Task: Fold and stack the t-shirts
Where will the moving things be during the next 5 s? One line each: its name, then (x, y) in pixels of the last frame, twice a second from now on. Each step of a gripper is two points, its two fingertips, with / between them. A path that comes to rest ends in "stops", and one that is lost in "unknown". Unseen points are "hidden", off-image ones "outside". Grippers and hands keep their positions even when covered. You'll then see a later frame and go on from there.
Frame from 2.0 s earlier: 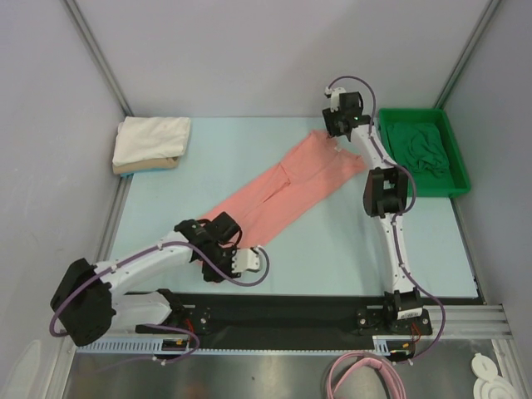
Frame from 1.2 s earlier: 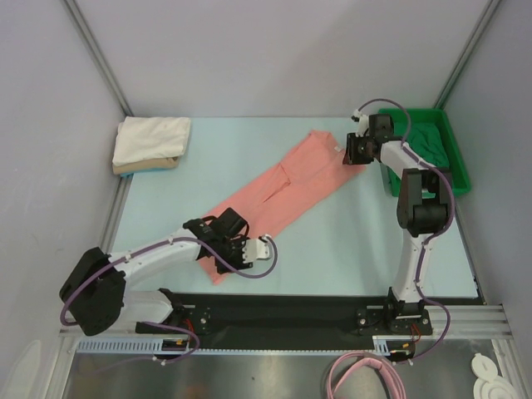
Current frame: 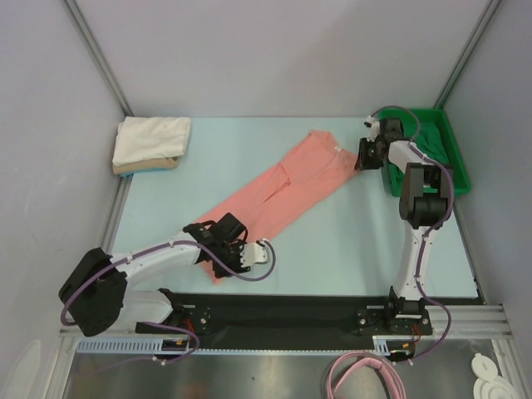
salmon pink t-shirt: (281, 196) (279, 197) (287, 208) (297, 215) (306, 219) (307, 220) (307, 220) (307, 220) (303, 215) (297, 206) (295, 204)
robot's left gripper: (230, 266)/(231, 276) (232, 269)/(232, 269) (281, 282)/(281, 282) (311, 292)/(311, 292) (345, 280)/(338, 296) (266, 153)/(274, 156) (276, 150)/(282, 149) (277, 157)/(283, 155) (288, 155)/(288, 155) (270, 144)/(270, 144) (256, 155)/(262, 150)
robot's right gripper: (356, 168)/(360, 168) (356, 162)/(356, 162) (351, 144)/(351, 144) (340, 139)/(340, 139) (347, 140)/(358, 140) (356, 157)/(369, 155) (366, 185)/(379, 181) (368, 183)/(381, 179) (368, 184)/(381, 179) (367, 184)/(381, 180) (364, 186)/(377, 182)

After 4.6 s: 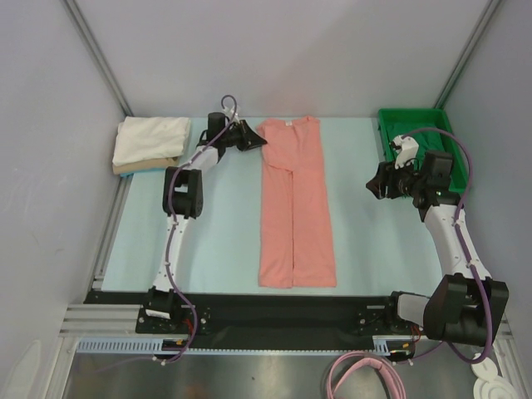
salmon pink t-shirt: (295, 204) (295, 204) (295, 204) (295, 204) (295, 204) (295, 204) (295, 201) (295, 197) (294, 193) (294, 182) (294, 173)
robot's left gripper: (266, 143)/(267, 142) (249, 165)/(256, 161) (236, 218)/(243, 215) (245, 248)/(252, 248) (253, 253)/(261, 255) (259, 264)/(264, 265) (263, 270)/(267, 271) (262, 271)/(263, 272) (263, 253)/(263, 253) (266, 219)/(266, 219) (267, 191)/(267, 191)
robot's right gripper: (367, 184)/(381, 180) (361, 189)/(373, 186) (347, 218)/(355, 221) (335, 240)/(343, 244) (331, 257)/(340, 259) (329, 262)/(337, 263) (331, 265)/(335, 265) (330, 267)/(331, 267) (333, 251)/(333, 251) (330, 221)/(330, 221) (326, 191)/(326, 191)

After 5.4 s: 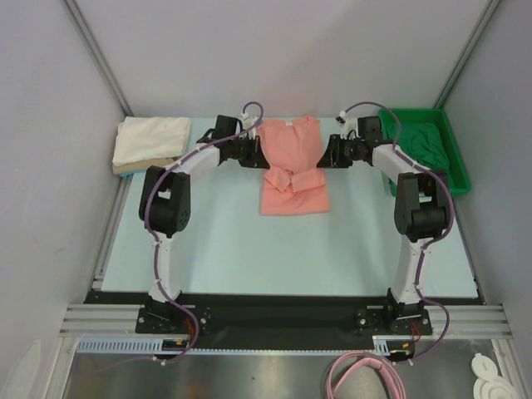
robot's left gripper: (269, 167)/(269, 167) (254, 176)/(263, 175) (257, 213)/(266, 210) (262, 215)/(269, 212) (266, 214)/(266, 214) (262, 200)/(262, 200) (264, 187)/(264, 187) (265, 194)/(265, 194) (260, 145)/(264, 144) (250, 172)/(257, 168) (257, 171)/(263, 165)
robot's right gripper: (318, 166)/(323, 166) (329, 175)/(338, 176) (325, 208)/(332, 210) (323, 212)/(330, 214) (324, 211)/(324, 211) (331, 200)/(331, 200) (339, 193)/(339, 193) (335, 199)/(335, 199) (324, 144)/(329, 144) (315, 164)/(322, 163) (314, 173)/(320, 172)

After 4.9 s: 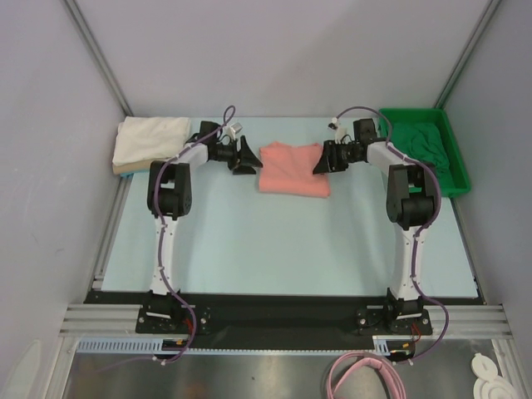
salmon pink t-shirt: (293, 170) (295, 170) (291, 171) (244, 162) (208, 142) (186, 126) (168, 116) (156, 116) (152, 118) (151, 120) (150, 124)
robot's left gripper: (256, 172)/(262, 166) (269, 172)/(272, 168) (269, 172)/(269, 172) (222, 156)/(222, 156) (188, 126)/(188, 126) (172, 108)/(172, 108) (154, 97)/(154, 97) (134, 107)/(134, 107) (132, 105)/(132, 105) (132, 114)/(132, 114) (120, 110)/(136, 124)
robot's right gripper: (313, 173)/(320, 172) (314, 173)/(321, 172) (331, 167)/(338, 165) (341, 178)/(350, 173) (340, 181)/(348, 176) stops

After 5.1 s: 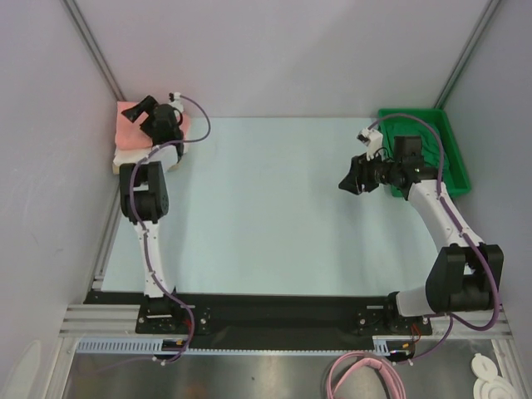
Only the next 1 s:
robot's left gripper: (126, 112)/(143, 125) (161, 113)/(194, 119) (193, 189)/(219, 197)
robot's right gripper: (340, 185)/(349, 180) (345, 187)/(367, 175) (357, 178)/(382, 177)

